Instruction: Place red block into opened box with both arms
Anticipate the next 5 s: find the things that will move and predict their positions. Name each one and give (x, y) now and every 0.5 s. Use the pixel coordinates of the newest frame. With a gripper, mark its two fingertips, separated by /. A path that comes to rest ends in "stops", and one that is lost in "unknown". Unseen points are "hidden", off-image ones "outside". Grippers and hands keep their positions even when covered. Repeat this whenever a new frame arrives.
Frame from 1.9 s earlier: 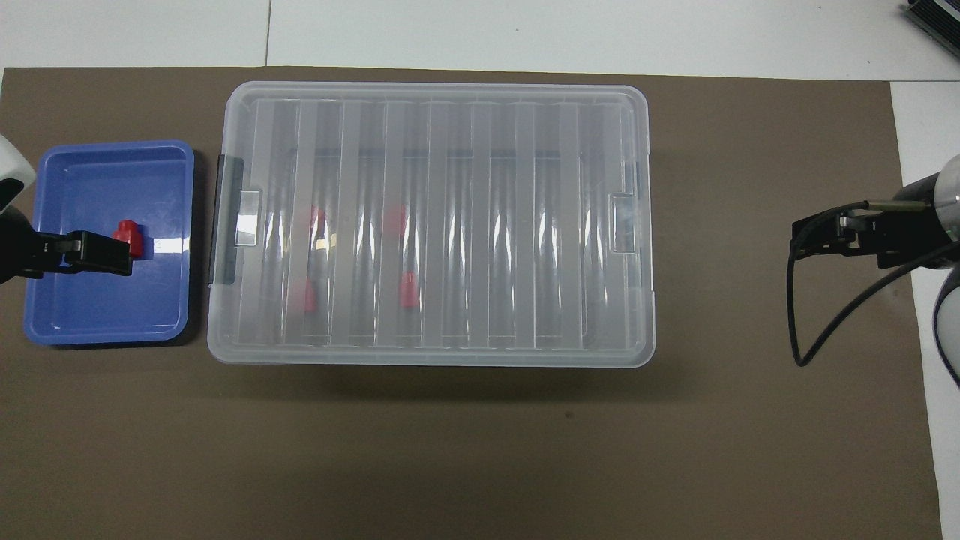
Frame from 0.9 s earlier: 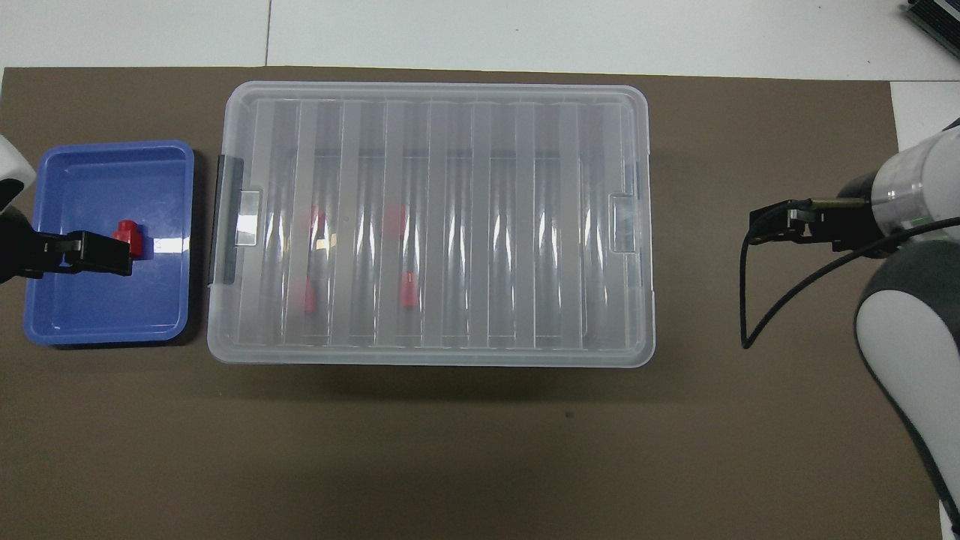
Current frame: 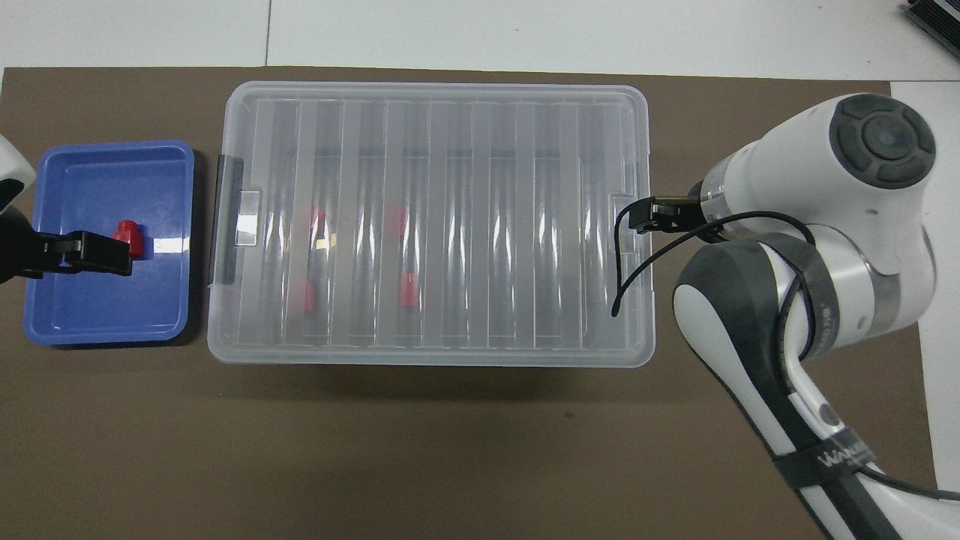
clear plastic lid: (435, 224) (435, 224) (461, 224) (507, 224) (560, 225) (596, 226) (605, 226) stops
red block: (129, 239) (129, 239) (129, 239) (129, 239) (129, 239) (129, 239) (129, 238) (129, 235) (127, 231) (130, 223) (193, 202)
robot's left gripper: (121, 264)/(37, 267) (121, 264)/(37, 267) (124, 252)/(41, 258) (142, 242)/(81, 249) (162, 247)/(110, 245) (159, 242)/(107, 239) (159, 242)/(106, 239) (152, 241)/(120, 239) (143, 239)/(124, 240) (139, 207)/(116, 213) (239, 195)/(215, 208)
robot's right gripper: (695, 234)/(632, 229) (693, 242)/(631, 237) (721, 238)/(658, 236) (768, 237)/(706, 242) (813, 231)/(753, 245) (854, 231)/(797, 252) (856, 230)/(800, 252) (866, 242)/(799, 252) (839, 232)/(763, 230) (881, 224)/(799, 217) (897, 233)/(817, 221)

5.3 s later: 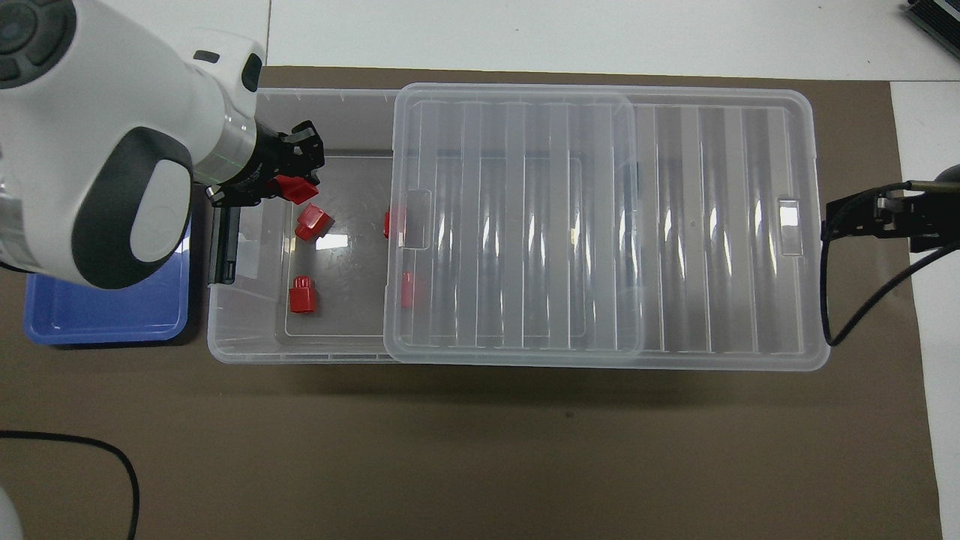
red block: (295, 186) (339, 232) (349, 260) (358, 274) stops
robot's left gripper: (307, 176)/(284, 189) (347, 225)/(327, 233) (364, 258)/(344, 264) (366, 271)/(346, 275) (364, 271)/(345, 275) (363, 270)/(344, 274) (365, 269)/(341, 274) (371, 262)/(335, 270) (339, 228)/(289, 241) (174, 233)/(95, 251) (151, 231)/(70, 249)
robot's right gripper: (910, 242)/(828, 231) (901, 243)/(820, 232) (896, 242)/(814, 233) (893, 246)/(811, 237) (888, 252)/(808, 243) (889, 242)/(809, 232) (894, 242)/(813, 233) (899, 236)/(817, 231) (879, 196)/(845, 195) (867, 182)/(866, 182) (839, 188)/(838, 188)

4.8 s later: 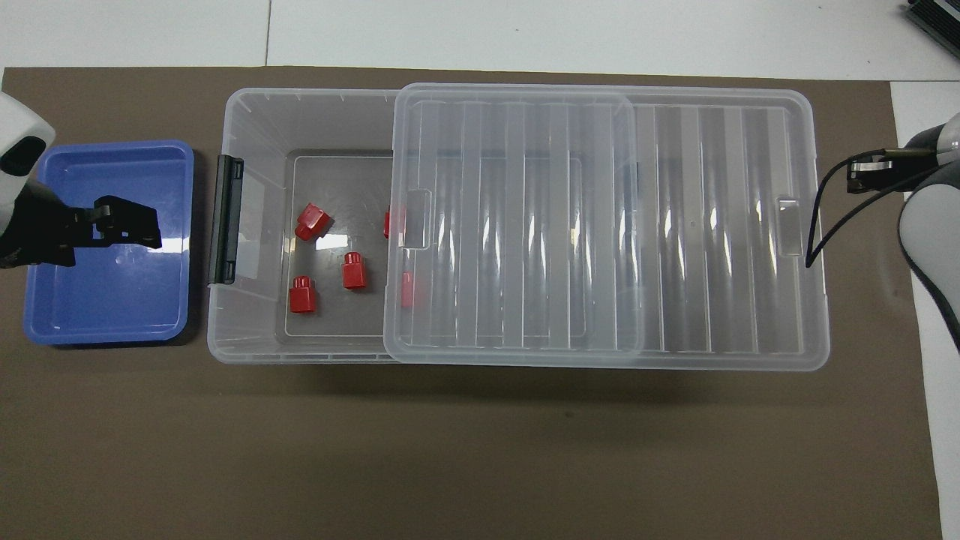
clear plastic lid: (606, 226) (605, 226) (580, 225) (534, 225) (487, 224) (447, 224) stops
robot's left gripper: (150, 237)/(68, 255) (140, 230)/(59, 250) (82, 224)/outside (73, 225)/outside (105, 228)/(19, 250) (96, 230)/(10, 254) stops
robot's right gripper: (854, 185)/(854, 185) (826, 193)/(825, 193) (803, 195)/(803, 195) (749, 205)/(749, 205) (693, 214)/(692, 214) (666, 224)/(665, 224) (665, 224)/(665, 224) (665, 225)/(665, 225) (676, 227)/(675, 227) (766, 232)/(731, 231) (823, 228)/(749, 220)

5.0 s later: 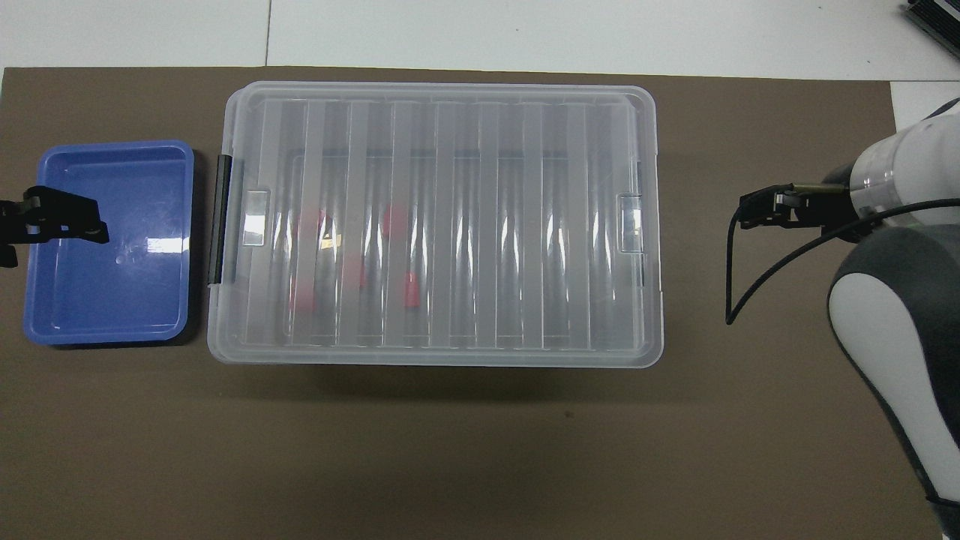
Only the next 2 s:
robot's right gripper: (821, 229)/(747, 220) (863, 238)/(781, 227) (869, 252)/(785, 242) (866, 254)/(783, 245) unknown

